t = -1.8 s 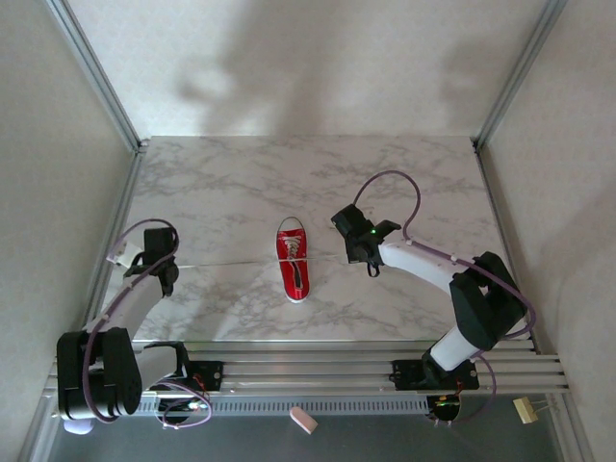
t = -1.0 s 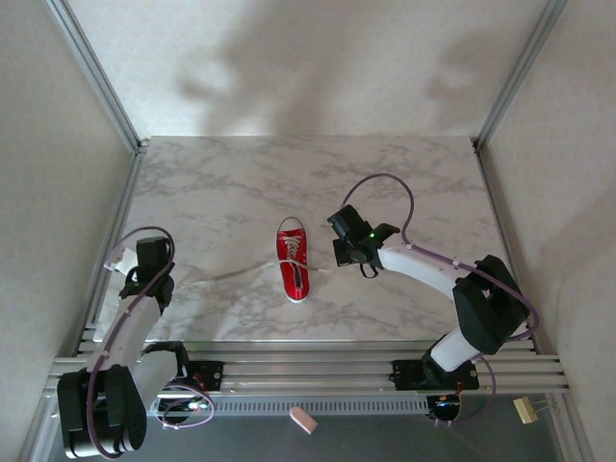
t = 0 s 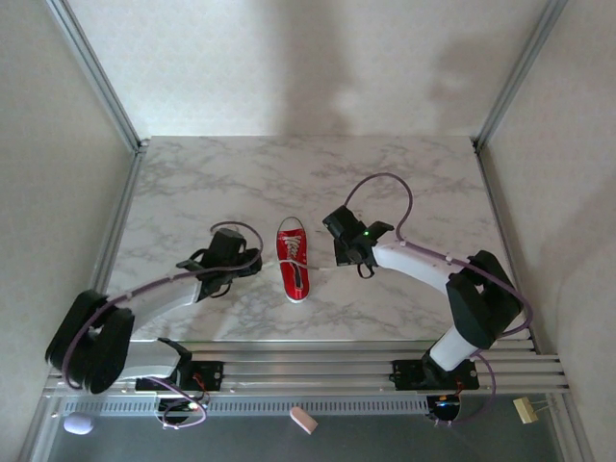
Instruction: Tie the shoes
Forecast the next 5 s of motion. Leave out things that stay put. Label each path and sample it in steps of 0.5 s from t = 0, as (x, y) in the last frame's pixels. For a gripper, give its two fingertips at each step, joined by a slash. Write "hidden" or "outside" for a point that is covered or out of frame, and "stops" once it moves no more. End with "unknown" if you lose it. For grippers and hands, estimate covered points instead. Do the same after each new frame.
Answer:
robot's left gripper: (229, 261)/(254, 257) (250, 263)/(269, 264) (247, 267)/(264, 268) (255, 268)/(273, 271) (260, 264)/(275, 267) (250, 233)/(276, 237) (232, 209)/(260, 229) (250, 242)/(261, 262) (261, 252)/(268, 270) (268, 253)/(273, 270) (272, 252)/(276, 267)
robot's right gripper: (352, 251)/(353, 251) (350, 246)/(351, 246) (349, 245)/(349, 245) (348, 246)/(349, 246) (348, 246)/(349, 246) (345, 246)/(346, 246) (338, 246)/(338, 246) (336, 249)/(336, 249) stops

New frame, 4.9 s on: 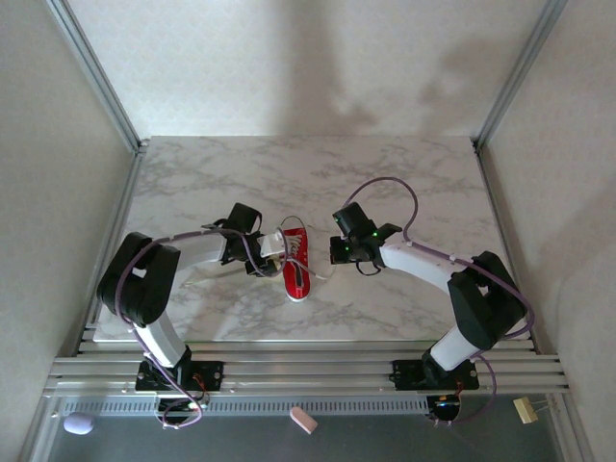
robot's left gripper: (272, 253)/(276, 267) (275, 255)/(277, 262) (280, 245)/(280, 245) (286, 247)/(286, 247) (275, 245)/(275, 245) (271, 247)/(271, 247) (270, 247)/(270, 247) (270, 247)/(270, 247) (269, 247)/(269, 247) (269, 250)/(269, 250) (269, 252)/(269, 252)
robot's right gripper: (338, 251)/(338, 251) (338, 251)/(338, 251) (339, 252)/(339, 252) (336, 256)/(336, 256) (335, 246)/(346, 245) (320, 238)/(328, 235) (320, 237)/(328, 234) (327, 238)/(328, 238) (334, 233)/(334, 233) (313, 215)/(313, 215) (264, 201)/(264, 200)

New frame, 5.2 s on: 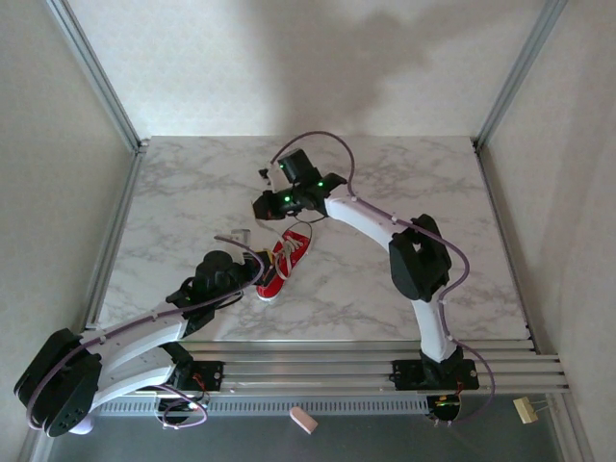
robot's left gripper: (269, 252)/(269, 252) (269, 252)/(269, 252) (268, 254)/(268, 254) (276, 241)/(276, 241) (291, 239)/(291, 239) (292, 241)/(292, 241) (292, 242)/(292, 242) stops
robot's right gripper: (254, 215)/(254, 215) (233, 239)/(235, 239) (288, 213)/(302, 214) (306, 267)/(319, 264) (272, 281)/(284, 271) (255, 271)/(263, 265) (263, 279)/(298, 267) (250, 286)/(284, 275) (275, 290)/(310, 283) (281, 289)/(316, 276) (266, 274)/(293, 254)

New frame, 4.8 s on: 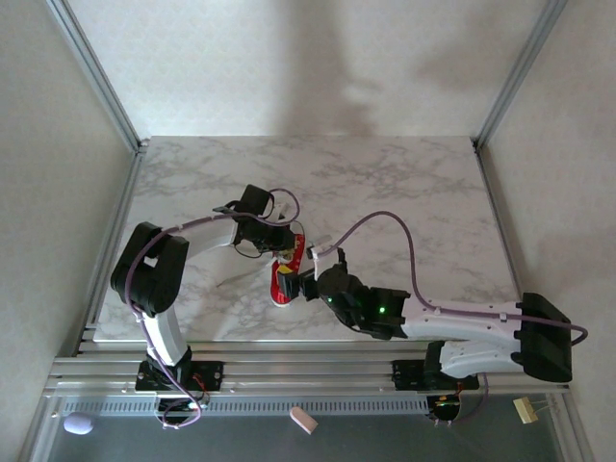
robot's right gripper: (282, 268)/(317, 253) (241, 292)/(254, 273) (225, 287)/(232, 271) (221, 268)/(228, 254) (225, 261)/(231, 246) (229, 254)/(236, 240) (233, 253)/(240, 239) (234, 254)/(239, 243) (234, 253)/(236, 249) (235, 253)/(236, 252) (241, 262)/(241, 261)

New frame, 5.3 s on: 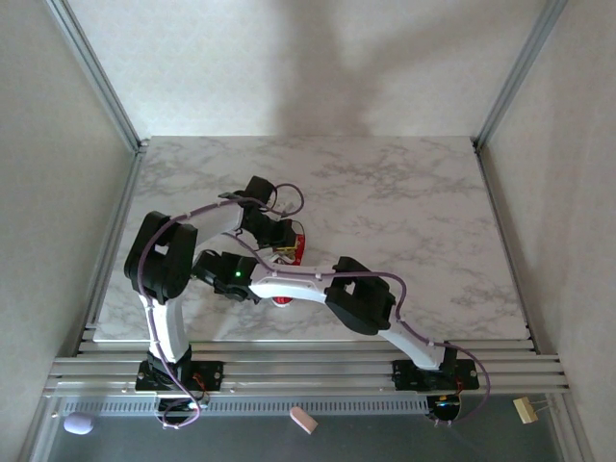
robot's left gripper: (295, 246)/(295, 246) (296, 245)/(296, 245) (296, 246)/(296, 246) (295, 246)/(295, 246) (295, 246)/(295, 246) (294, 247)/(294, 247) (293, 245)/(293, 245) (291, 246)/(291, 246) (286, 248)/(286, 248) (285, 248)/(285, 248) (282, 243)/(282, 243)
robot's right gripper: (229, 267)/(230, 266) (244, 275)/(244, 275) (254, 284)/(255, 283) (280, 279)/(281, 278) (305, 283)/(305, 283) (320, 273)/(320, 273) (314, 257)/(315, 257) (312, 249)/(312, 249) (312, 248)/(313, 249) (316, 247)/(317, 247) (322, 247)/(323, 247)

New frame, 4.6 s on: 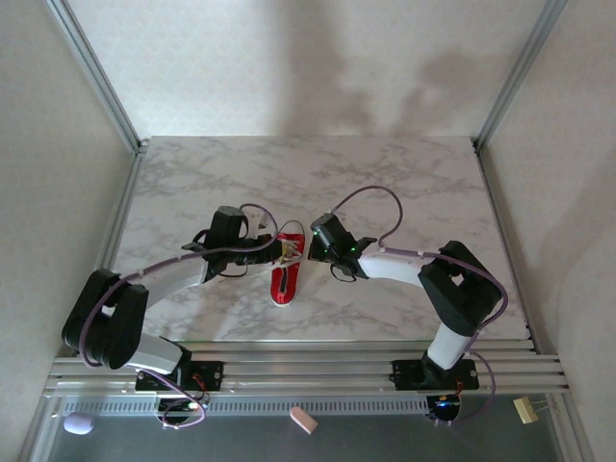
robot's right gripper: (319, 246)/(319, 246) (324, 248)/(324, 248) (315, 251)/(320, 251) (311, 239)/(312, 239) (292, 247)/(293, 247) (294, 253)/(294, 253) (291, 254)/(292, 253) (290, 261)/(291, 261) (290, 265)/(290, 265) (286, 264)/(286, 263) (285, 265)/(292, 261)

